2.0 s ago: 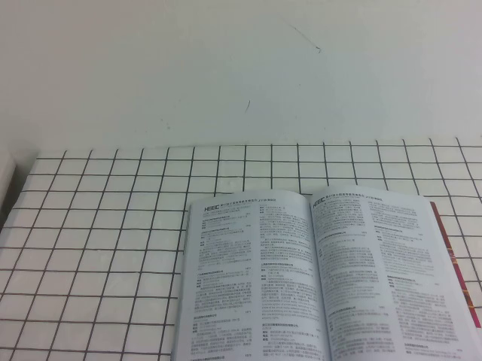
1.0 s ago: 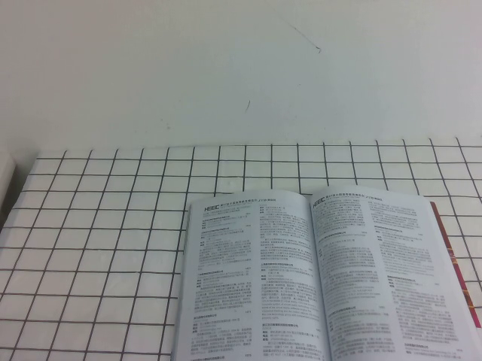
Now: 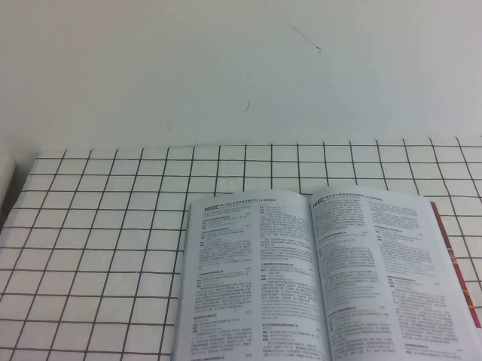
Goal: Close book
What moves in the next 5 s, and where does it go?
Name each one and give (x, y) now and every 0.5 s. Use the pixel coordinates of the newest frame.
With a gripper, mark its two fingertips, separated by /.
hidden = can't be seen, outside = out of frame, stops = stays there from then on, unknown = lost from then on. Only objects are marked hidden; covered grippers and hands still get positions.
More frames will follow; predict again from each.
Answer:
left gripper: outside outside outside outside outside outside (8, 288)/(14, 321) (38, 308)/(44, 325) (96, 298)/(100, 310) (165, 281)/(165, 290) (187, 275)/(186, 283)
right gripper: outside outside outside outside outside outside outside outside (405, 247)/(409, 259) (329, 264)/(334, 275) (336, 280)/(342, 290)

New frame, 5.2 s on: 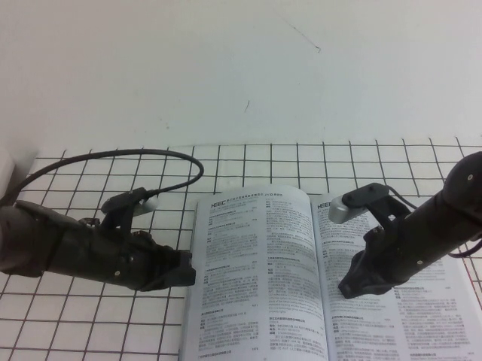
HEEC catalog book: (329, 279) (332, 277) (361, 273) (390, 270) (396, 273) (401, 281) stops
left gripper: (195, 272)/(194, 281) (186, 267)/(183, 284) (256, 257)/(254, 272) (331, 245)/(329, 255) (325, 229)/(320, 243) (240, 224)/(222, 262) (141, 222)/(113, 315) (146, 200)/(139, 283) (146, 200)/(139, 283) (144, 200)/(137, 286) (101, 219)/(98, 316)
right gripper: (339, 287)/(345, 296) (345, 285)/(352, 298) (348, 285)/(357, 299) (359, 275)/(368, 289) (392, 234)/(400, 246) outside outside outside outside outside outside

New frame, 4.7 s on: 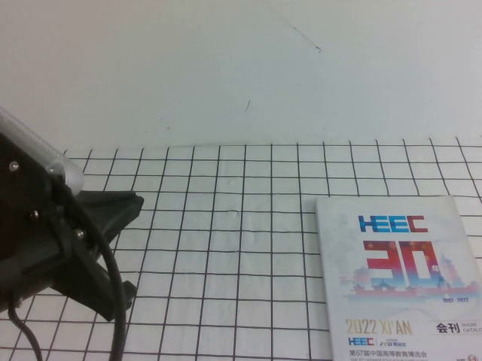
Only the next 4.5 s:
left gripper: (143, 200)/(136, 289) (73, 232)/(72, 335) outside outside outside outside outside outside outside outside

